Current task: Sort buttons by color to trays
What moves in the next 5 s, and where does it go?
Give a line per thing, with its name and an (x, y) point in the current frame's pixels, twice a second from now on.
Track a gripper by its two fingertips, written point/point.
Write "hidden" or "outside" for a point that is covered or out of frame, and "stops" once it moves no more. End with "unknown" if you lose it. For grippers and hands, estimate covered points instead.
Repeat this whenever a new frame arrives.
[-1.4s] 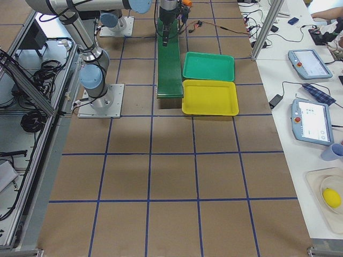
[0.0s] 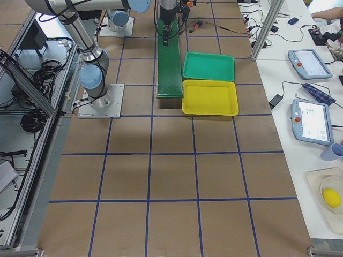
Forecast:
right gripper: (165, 46)/(168, 40) (163, 45)/(169, 39) (162, 46)/(171, 39) (162, 51)/(173, 43) (162, 55)/(175, 47) stops

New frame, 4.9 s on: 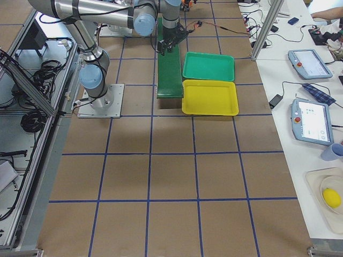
yellow push button: (169, 48) (170, 49) (170, 50) (170, 51) (170, 53) (170, 54) (170, 56) (170, 58) (170, 61) (170, 63) (170, 66)
right gripper: (162, 55)/(174, 47) (162, 55)/(174, 47) (162, 56)/(174, 47) (162, 56)/(174, 48) (162, 56)/(174, 48) (161, 57)/(174, 49) (161, 57)/(174, 50) (160, 60)/(174, 53) (161, 64)/(175, 58) (163, 68)/(176, 62) (165, 69)/(175, 65)

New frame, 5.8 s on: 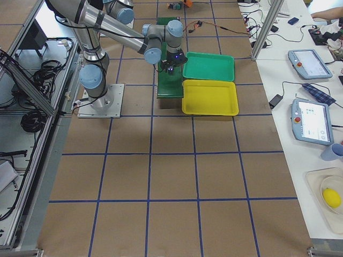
yellow push button: (170, 69) (172, 69) (173, 69) (175, 71) (186, 79) (197, 88) (206, 95) stops
green push button: hidden hidden hidden hidden hidden hidden (169, 43) (169, 45) (169, 48) (169, 50) (169, 52)
orange cylinder: hidden hidden hidden (169, 56) (170, 58) (170, 60) (170, 62) (170, 64) (170, 66) (170, 68) (170, 69)
orange cylinder: (188, 3) (188, 2) (189, 2) (188, 2) (181, 8) (173, 14) (167, 20) (169, 24) (170, 28) (168, 29) (167, 31)
right gripper: (167, 72)/(174, 69) (169, 72)/(175, 69) (170, 72)/(176, 69) (173, 74)/(178, 70) (184, 81)/(189, 78) (195, 89)/(200, 86) (200, 92)/(206, 88) (187, 77)/(196, 72) (175, 65)/(188, 57) (170, 60)/(182, 55) (166, 57)/(177, 53)

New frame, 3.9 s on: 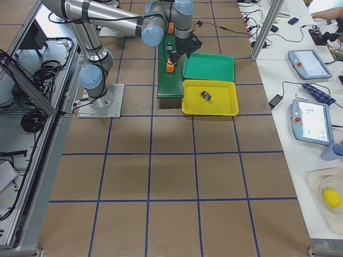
green push button: (169, 47) (169, 49) (169, 52) (170, 54) (170, 56) (170, 58) (170, 60) (173, 61) (178, 60) (187, 59) (196, 58)
orange cylinder: (170, 65) (170, 67) (170, 69) (170, 71) (170, 73) (170, 75) (171, 77) (171, 79) (171, 81) (171, 83) (171, 85)
orange cylinder: (170, 27) (168, 29) (167, 30) hidden hidden hidden hidden hidden hidden hidden (168, 44)
right gripper: (176, 66)/(189, 58) (171, 61)/(183, 55) (166, 57)/(177, 53) (166, 58)/(175, 54) (166, 59)/(174, 56) (166, 60)/(173, 57) (167, 62)/(174, 59) (170, 62)/(176, 59) (176, 62)/(181, 59) (184, 61)/(190, 58) (193, 60)/(199, 57)
left gripper: outside outside outside outside outside (178, 5)/(184, 5) (177, 6)/(184, 6) (174, 9)/(182, 10) (171, 10)/(180, 11) (169, 9)/(178, 9) (167, 7)/(177, 7)

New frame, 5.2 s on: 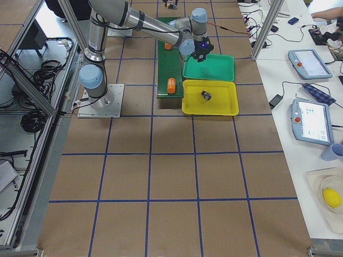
green push button: (199, 57) (197, 62) (196, 64) stops
orange cylinder: (171, 86) (171, 88) (172, 91) (172, 94) (171, 113) (171, 117) stops
orange cylinder: (168, 44) (168, 46) (168, 47) (168, 49) (168, 51) (168, 52) (169, 53) (169, 55) (169, 57) (169, 59) (169, 60)
green push button: (171, 6) (172, 6) (172, 5) (171, 4) (173, 4) hidden (167, 39) (167, 40) (167, 42) (167, 44) (167, 45)
right gripper: (197, 59)/(203, 57) (194, 64)/(200, 61) (193, 65)/(201, 61) (192, 67)/(203, 60) (191, 65)/(203, 58) (188, 60)/(199, 52) (180, 53)/(193, 46) (176, 51)/(189, 46) (174, 53)/(188, 49) stops

